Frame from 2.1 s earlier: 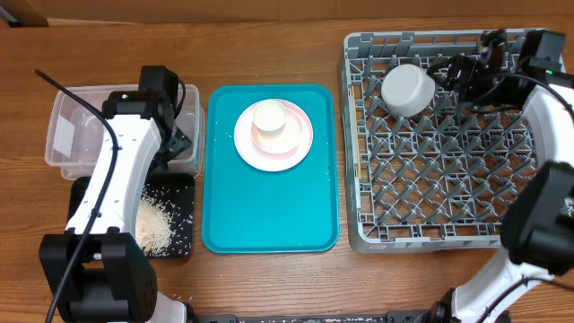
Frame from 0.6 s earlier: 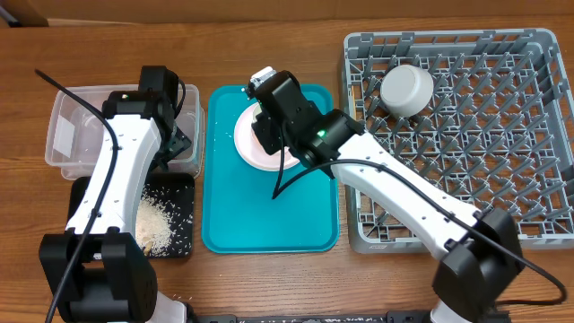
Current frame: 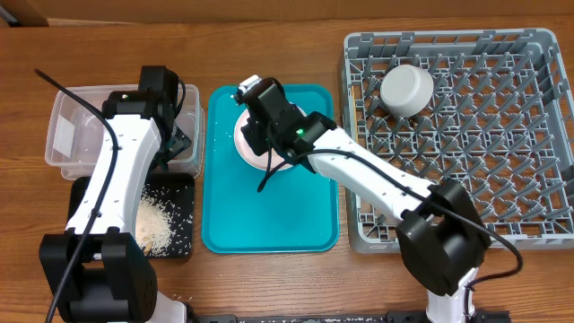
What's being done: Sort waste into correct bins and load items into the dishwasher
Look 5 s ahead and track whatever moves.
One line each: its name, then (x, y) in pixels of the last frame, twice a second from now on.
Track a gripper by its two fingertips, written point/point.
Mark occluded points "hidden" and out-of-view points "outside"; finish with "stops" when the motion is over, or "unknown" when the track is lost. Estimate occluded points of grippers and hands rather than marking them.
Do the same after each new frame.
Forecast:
robot's right gripper: (255, 124)/(257, 123) (254, 136)/(257, 134) (249, 132)/(257, 126) (246, 128)/(255, 122) (249, 125)/(259, 118) (250, 126)/(260, 119) (259, 124)/(264, 121) (260, 124)/(263, 122) (260, 121)/(261, 120) (260, 121)/(261, 121) (259, 115)/(259, 115)

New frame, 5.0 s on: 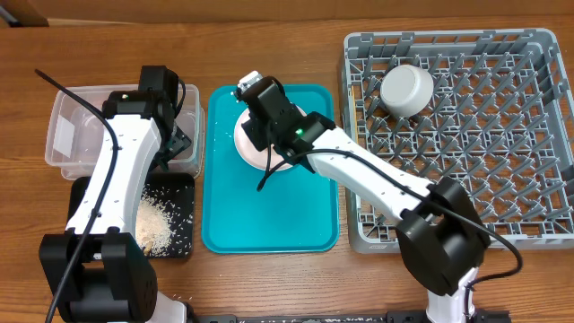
small white cup: hidden hidden hidden hidden hidden hidden hidden hidden (356, 127) (368, 134) (385, 139)
robot's right gripper: (259, 116)/(259, 116) (259, 115)/(259, 115) (253, 98)/(267, 91) (249, 111)/(263, 103) (251, 119)/(264, 112) (258, 126)/(265, 122) (262, 121)/(263, 120) (270, 110)/(270, 110) (338, 106)/(338, 106) (371, 113)/(371, 114) (392, 120)/(392, 120)

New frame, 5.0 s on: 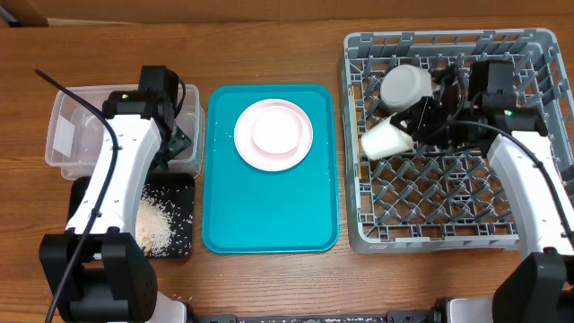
small white cup: (387, 139) (380, 146) (382, 145) (400, 161) stops
robot's right gripper: (391, 122)/(391, 122) (384, 129)/(384, 129) (388, 124)/(388, 124) (406, 132)/(410, 133) (412, 119)/(417, 121) (362, 105)/(374, 107) (286, 140)/(307, 131) (269, 135)/(290, 125) (258, 116)/(280, 106) (259, 132)/(281, 122) (267, 135)/(290, 125)

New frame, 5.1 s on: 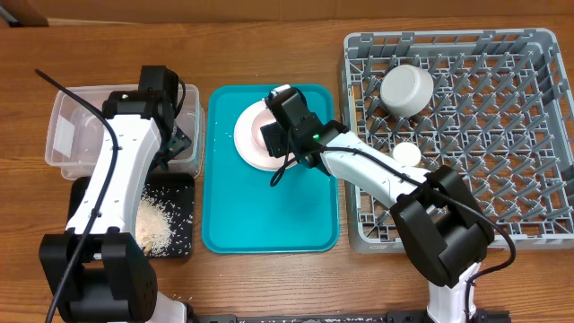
pink bowl: (277, 131) (277, 131) (277, 131) (277, 131) (277, 131) (278, 130) (283, 127) (289, 122) (313, 114) (365, 104) (411, 97)
robot's right gripper: (268, 135)/(291, 126) (269, 136)/(293, 127) (251, 140)/(274, 129) (246, 146)/(267, 136) (253, 151)/(262, 146) (260, 150)/(267, 147) (265, 145)/(265, 145) (272, 139)/(272, 139) (281, 133)/(282, 133) (339, 111)/(339, 111) (411, 89)/(411, 89)

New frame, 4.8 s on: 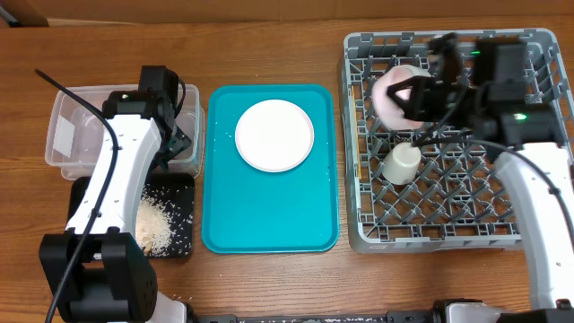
pink bowl: (396, 98) (426, 99) (435, 109) (448, 110) (443, 111) (445, 116) (450, 124) (457, 130) stops
robot's right gripper: (390, 91)/(391, 91) (433, 88)/(433, 88) (440, 95)/(440, 95) (457, 97)/(457, 97) (456, 93)/(456, 93) (457, 102)/(457, 102) (475, 104)/(476, 112) (496, 97)/(497, 109) (469, 91)/(471, 107) (345, 104)/(356, 114) (236, 168)/(266, 151)

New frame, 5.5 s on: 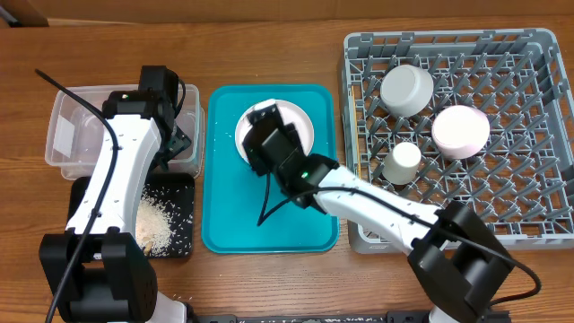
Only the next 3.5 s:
round white plate: (274, 135) (274, 135) (274, 135) (274, 135) (274, 135) (271, 136) (258, 145) (257, 148)
robot's right gripper: (254, 139)/(281, 129) (287, 113)/(317, 108) (297, 121)/(327, 117) (295, 129)/(318, 125) (301, 134)/(315, 131) (298, 145)/(313, 142) (283, 168)/(295, 165) (288, 150)/(302, 148)

